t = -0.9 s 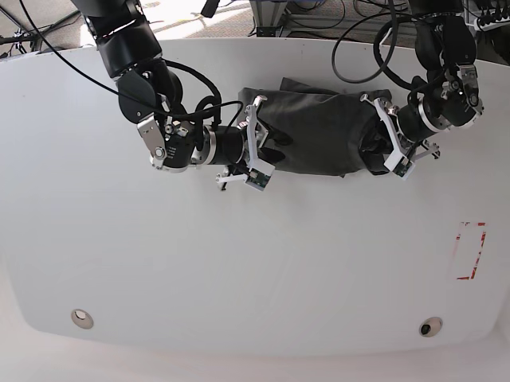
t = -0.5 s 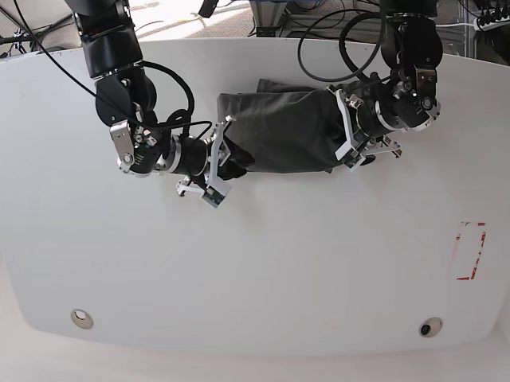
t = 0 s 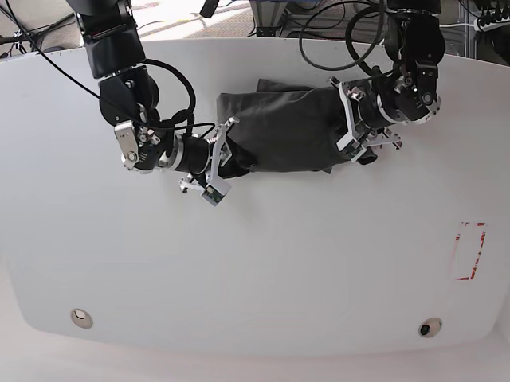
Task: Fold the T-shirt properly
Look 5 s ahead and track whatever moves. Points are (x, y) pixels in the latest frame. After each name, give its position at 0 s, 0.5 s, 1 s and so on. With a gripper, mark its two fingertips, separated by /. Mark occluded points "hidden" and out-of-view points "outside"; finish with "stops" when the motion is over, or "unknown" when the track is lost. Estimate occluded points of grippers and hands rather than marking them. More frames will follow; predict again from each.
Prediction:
dark gray T-shirt: (294, 127) (315, 133) (336, 138) (357, 143) (356, 144) (355, 146) (387, 145) (426, 144) (496, 141) (508, 140) (508, 140)
robot's left gripper: (335, 134)/(331, 130) (348, 154)/(345, 151) (355, 190)/(352, 187) (356, 223)/(353, 219) (371, 193)/(367, 190) (366, 193)/(340, 187) (368, 162)/(344, 158) (423, 159)/(402, 147) outside/(500, 143) outside (439, 201)/(417, 190)
robot's right gripper: (254, 169)/(249, 175) (247, 154)/(242, 159) (268, 130)/(263, 135) (326, 116)/(320, 122) (330, 119)/(325, 125) (274, 149)/(268, 155) (238, 163)/(232, 168) (218, 165)/(211, 170) (220, 160)/(213, 165) (220, 159)/(213, 163) (205, 163)/(197, 167)

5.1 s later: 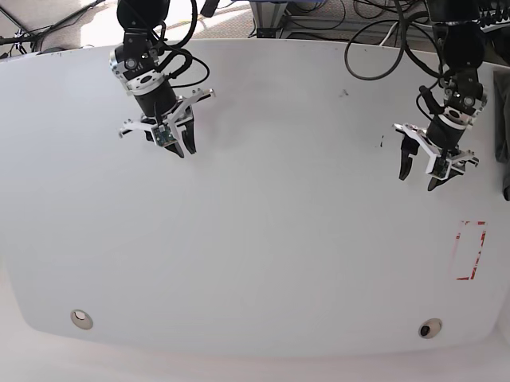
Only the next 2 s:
robot's left gripper: (430, 191)/(407, 182) (401, 108)/(375, 99) (385, 12)/(361, 6) (371, 0)/outside (379, 1)/(360, 1)
robot's right gripper: (194, 159)/(186, 162) (183, 80)/(175, 83) (173, 11)/(166, 13) outside outside

